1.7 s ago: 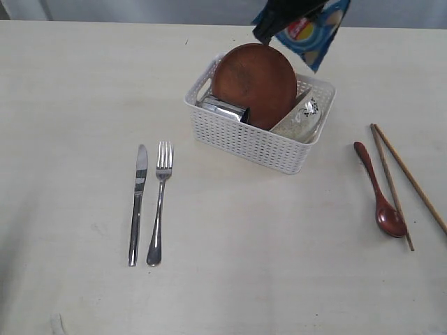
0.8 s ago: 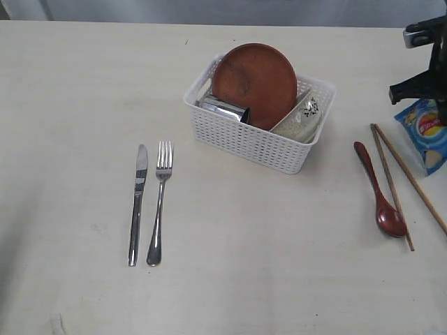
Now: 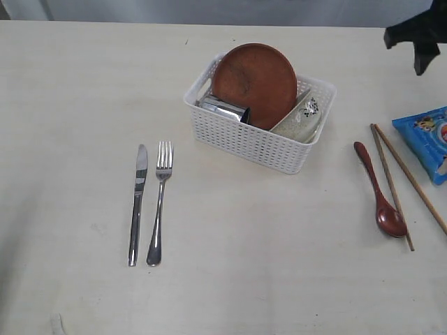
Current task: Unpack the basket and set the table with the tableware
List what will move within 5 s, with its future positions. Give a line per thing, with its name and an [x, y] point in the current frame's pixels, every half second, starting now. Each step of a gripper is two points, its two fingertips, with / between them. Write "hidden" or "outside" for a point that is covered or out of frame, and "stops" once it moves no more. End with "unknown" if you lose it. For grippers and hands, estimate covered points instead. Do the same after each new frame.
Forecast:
brown wooden plate: [254, 87] [254, 87] [254, 87] [266, 82] [295, 71] [324, 60] [323, 40] [302, 14] [217, 77] [211, 105] [222, 109]
white plastic basket: [260, 116] [260, 116] [260, 116] [266, 112] [282, 103] [298, 94] [305, 90] stops
white ceramic bowl: [295, 121] [295, 121] [295, 121] [297, 118] [302, 113] [306, 107] [308, 104] stops
steel cup: [223, 113] [223, 113] [223, 113] [233, 107] [257, 92] [281, 78] [291, 72] [293, 71] [293, 71] hidden hidden
robot's right gripper: [414, 73]/outside [279, 37]/[311, 25] [252, 61]/[277, 48] [261, 68]/[274, 60] [309, 48]/[315, 44] [343, 34]/[349, 29] outside outside [243, 60]/[250, 61] [233, 96]/[240, 97] [254, 94]/[260, 95]

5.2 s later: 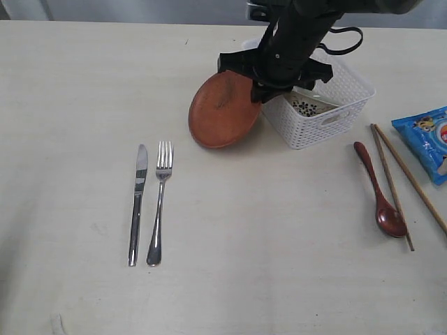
brown wooden plate: [225, 110] [227, 124] [229, 134] [232, 145] [234, 145] [248, 173] [251, 180] [249, 177] [242, 160] [230, 130] [227, 124]
robot's right gripper: [256, 99]/[262, 100] [252, 108]/[272, 108] [258, 123]/[261, 123] [303, 144]/[303, 144] [274, 154]/[274, 154] [256, 139]/[256, 139] [255, 143]/[255, 143] [295, 247]/[295, 247] [251, 203]/[251, 203] [224, 159]/[224, 159] [201, 132]/[204, 132]

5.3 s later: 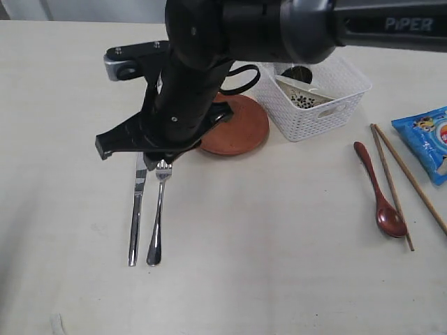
metal fork: [160, 202] [160, 202] [160, 202] [169, 223] [163, 230] stops
metal table knife: [138, 204] [138, 204] [138, 204] [138, 204] [138, 204] [138, 204] [138, 204] [138, 204] [136, 204] [137, 216] [138, 226]
robot's right gripper: [148, 165]/[166, 159] [146, 210]/[172, 201] [153, 199]/[178, 192] [169, 218]/[172, 218] [166, 224]/[169, 224] [151, 216]/[179, 216] [104, 191]/[134, 189] [121, 216]/[150, 211] [127, 219]/[144, 216] [126, 226]/[135, 225] [140, 244]/[150, 243]

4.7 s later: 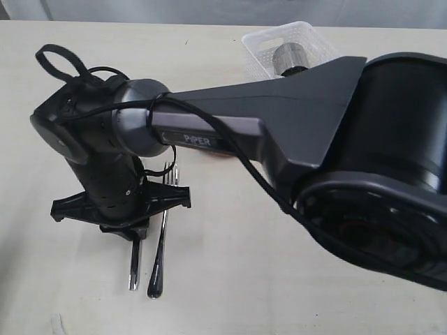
white plastic basket: [305, 82] [305, 82] [305, 82] [305, 82] [305, 82] [305, 82] [305, 82] [308, 83] [316, 86] [323, 88] [323, 88]
white ceramic bowl: hidden [307, 96] [307, 96] hidden [307, 96] [307, 96] [307, 96] [313, 91] [327, 79] [343, 59] [346, 61]
steel cup: [292, 66] [292, 66] [292, 66] [292, 66] [292, 66] [292, 66] [292, 66] [295, 67] [301, 70] stops
robot's right gripper: [133, 234]/[142, 233] [133, 240]/[143, 239] [137, 240]/[147, 239] [112, 203]/[149, 202] [262, 38]/[297, 38] [310, 102]/[334, 88] [297, 101]/[318, 88] [301, 109]/[313, 101] [307, 106]/[309, 105] [317, 62]/[320, 61] [323, 45]/[326, 43]

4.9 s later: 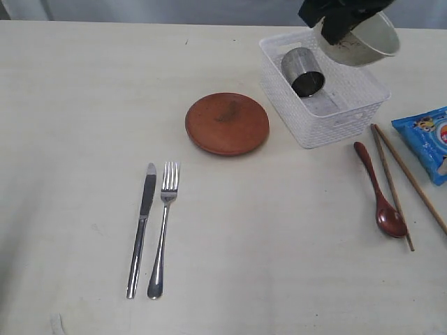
white ceramic bowl: [358, 38] [298, 153] [251, 197] [231, 216] [237, 234] stops
robot's right gripper: [328, 38]/[330, 36] [273, 179]/[275, 176] [227, 241]/[229, 238] [218, 258]/[219, 255] [233, 283]/[236, 258] [224, 254]/[230, 212] [324, 73]/[348, 44] [301, 98]/[315, 73] [301, 85]/[312, 59] [332, 79]/[351, 56] [388, 83]/[413, 62]

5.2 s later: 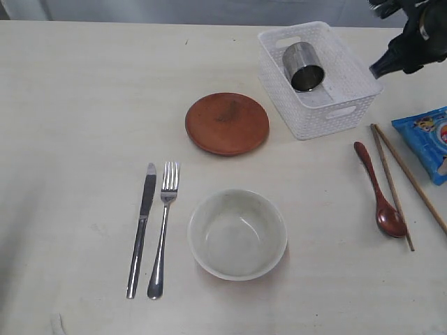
white plastic basket: [318, 81] [318, 81] [320, 82] [323, 84] [332, 98] [329, 95] stops
steel cup: [303, 67] [303, 67] [305, 68] [309, 70] [311, 82] [308, 77] [302, 60] [285, 21] [210, 55] [154, 107] [157, 118]
dark red wooden spoon: [381, 196] [381, 196] [381, 196] [381, 196] [390, 216] stops
robot's right gripper: [402, 64]/[431, 46] [298, 53]/[320, 70] [307, 51]/[322, 74] [295, 48]/[310, 72] [322, 60]/[336, 85] [301, 59]/[318, 80] [302, 56]/[304, 58] [266, 5]/[269, 7] [188, 51]/[192, 51] [132, 110]/[136, 109] [136, 119]/[139, 117]

